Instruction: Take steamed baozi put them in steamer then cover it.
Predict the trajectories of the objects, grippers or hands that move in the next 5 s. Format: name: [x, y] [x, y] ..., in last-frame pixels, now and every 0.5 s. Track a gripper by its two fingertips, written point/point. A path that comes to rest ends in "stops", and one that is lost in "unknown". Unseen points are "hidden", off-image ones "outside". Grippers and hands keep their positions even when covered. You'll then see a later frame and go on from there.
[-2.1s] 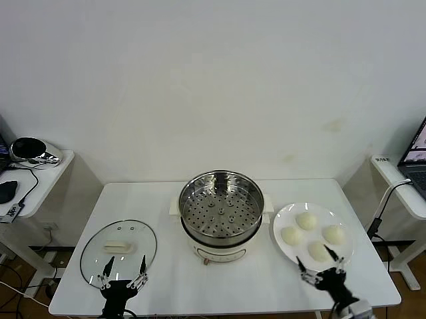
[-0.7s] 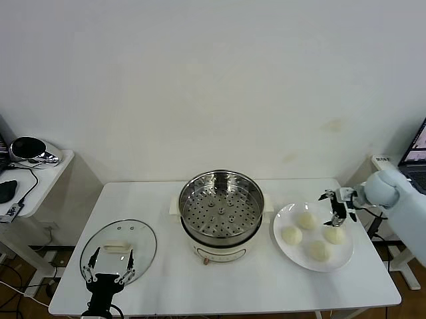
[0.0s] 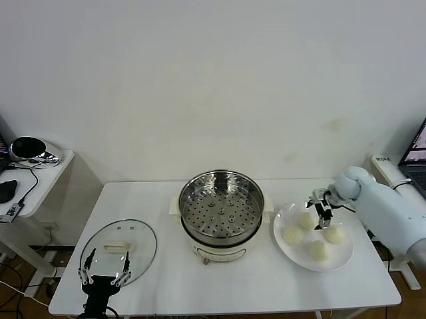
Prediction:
white baozi: [306, 221] [306, 221] [307, 219] [286, 194] [265, 168] [226, 174] [220, 185] [220, 191] stops
robot's left gripper: [94, 248]/[127, 251] [92, 248]/[125, 251] [91, 246]/[124, 249] [93, 242]/[126, 245] [93, 238]/[126, 241] [90, 235]/[124, 237] [89, 234]/[123, 236] [87, 234]/[122, 235] [86, 231]/[121, 232] [78, 221]/[115, 223] [73, 218]/[111, 220]
robot's right gripper: [307, 210]/[314, 230] [304, 212]/[310, 229] [306, 213]/[311, 226] [304, 188]/[309, 203] [264, 157]/[272, 173] [219, 170]/[232, 182] [212, 183]/[228, 191] [209, 188]/[230, 195] [218, 170]/[240, 183] [282, 165]/[295, 189] [308, 204]/[319, 229]

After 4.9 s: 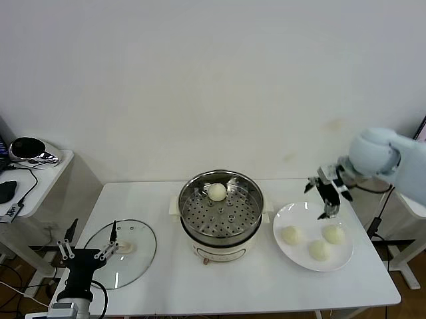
white baozi: [292, 235] [292, 235] [292, 235] [291, 234] [287, 224] [280, 202] [260, 183] [214, 195] [198, 207] stops
robot's left gripper: [75, 218]/[113, 220] [67, 220]/[106, 221] [64, 221]/[103, 222] [64, 221]/[103, 222] [64, 221]/[103, 222] [68, 218]/[107, 219] [70, 216]/[108, 217] [65, 216]/[103, 216] [68, 216]/[106, 216] [69, 215]/[107, 216] [73, 213]/[111, 214]
robot's right gripper: [307, 198]/[318, 223] [308, 218]/[318, 242] [292, 227]/[302, 249] [286, 226]/[294, 246] [289, 227]/[294, 242] [299, 200]/[305, 217] [253, 177]/[259, 195] [212, 189]/[215, 206] [196, 200]/[199, 216] [197, 193]/[199, 215] [245, 178]/[250, 201]

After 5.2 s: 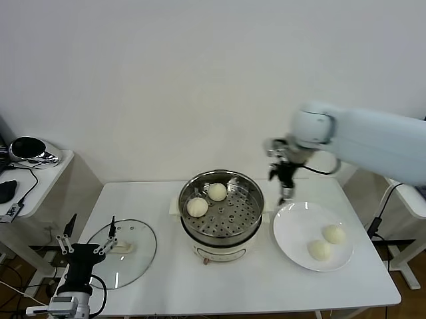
white baozi: [319, 251] [319, 251] [319, 251] [319, 251] [320, 246] [305, 234] [266, 210] [233, 193] [228, 207] [223, 220] [221, 226]
robot's left gripper: [74, 213]/[112, 215] [72, 218]/[110, 220] [69, 221]/[108, 223] [69, 221]/[108, 222] [71, 221]/[109, 223] [72, 220]/[110, 221] [70, 219]/[108, 220] [67, 217]/[106, 218] [66, 218]/[105, 218] [68, 218]/[107, 218] [66, 215]/[105, 215]
robot's right gripper: [276, 184]/[283, 208] [317, 214]/[326, 239] [325, 235]/[335, 260] [319, 241]/[329, 264] [316, 242]/[323, 262] [316, 221]/[323, 240] [271, 174]/[281, 193] [218, 190]/[235, 205] [208, 215]/[229, 224] [209, 224]/[233, 230] [217, 205]/[242, 217]

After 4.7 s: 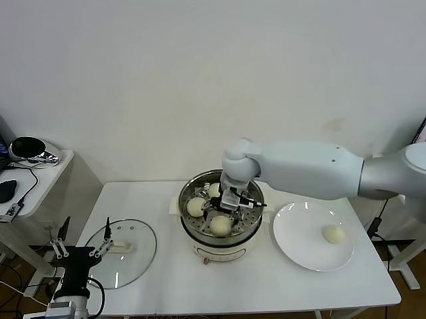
white baozi: [334, 234] [334, 234] [334, 234] [334, 234] [333, 232] [333, 231] [319, 224] [285, 208] [251, 193] [243, 194] [242, 199]
robot's left gripper: [67, 217]/[106, 217] [69, 213]/[108, 215] [78, 214]/[116, 217] [76, 217]/[114, 219] stops
robot's right gripper: [206, 221]/[232, 229] [240, 187]/[263, 203] [307, 181]/[320, 204] [336, 207]/[345, 230] [338, 221]/[346, 244] [332, 224]/[338, 244] [330, 217]/[335, 234] [300, 178]/[305, 197] [252, 179]/[255, 198] [243, 191]/[243, 209] [242, 198]/[242, 216]

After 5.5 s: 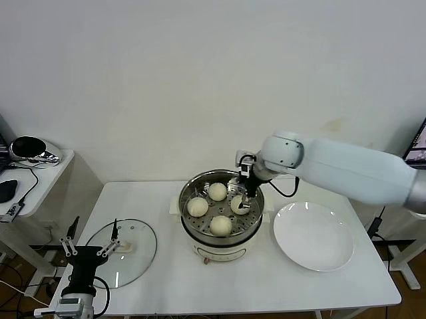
glass lid with cream handle: [118, 254] [118, 254] [118, 254] [118, 254] [118, 254] [118, 254] [115, 252] [110, 250] [96, 233] [129, 213] [172, 203]
robot's left gripper: [76, 215]/[114, 218] [74, 222]/[110, 223] [73, 227]/[107, 232] [92, 229]/[107, 244] [108, 234]/[111, 250] [113, 224]/[114, 239] [117, 223]/[118, 234] [114, 226]/[115, 227] [91, 211]/[92, 212] [114, 186]/[115, 188] [168, 174]/[169, 176]
robot's right gripper: [242, 186]/[240, 209] [244, 165]/[233, 190] [267, 153]/[244, 170] [376, 195]/[343, 196] [425, 219]/[386, 214] outside/[394, 223] outside/[392, 226] [425, 232]/[386, 226] [411, 228]/[373, 225] [398, 228]/[361, 226] [387, 229]/[350, 228]

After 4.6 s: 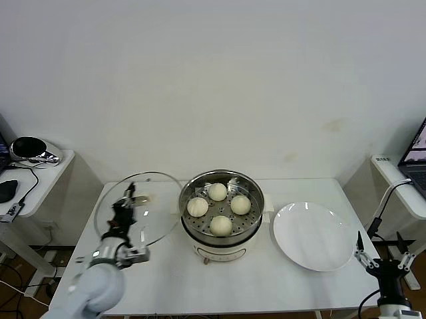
glass lid with cream handle: [138, 209] [180, 201] [195, 202] [210, 202] [222, 202] stops
robot's left gripper: [127, 183]/[128, 185] [176, 172]/[176, 174] [204, 168]/[205, 169] [220, 172]/[220, 174] [222, 174]/[222, 176] [221, 176]/[221, 177] [221, 172]/[221, 179] [213, 173]/[219, 191] [150, 214]/[174, 231] [114, 249]/[146, 253] [86, 266]/[119, 262]
robot's right gripper: [396, 229]/[359, 227] [384, 229]/[348, 229] [377, 229]/[341, 230] [373, 230]/[338, 231] [370, 230]/[335, 232] [369, 231]/[334, 232] [367, 231]/[333, 232] [364, 232]/[330, 234] [353, 235]/[320, 239] [338, 246]/[308, 251] [331, 254]/[303, 259]

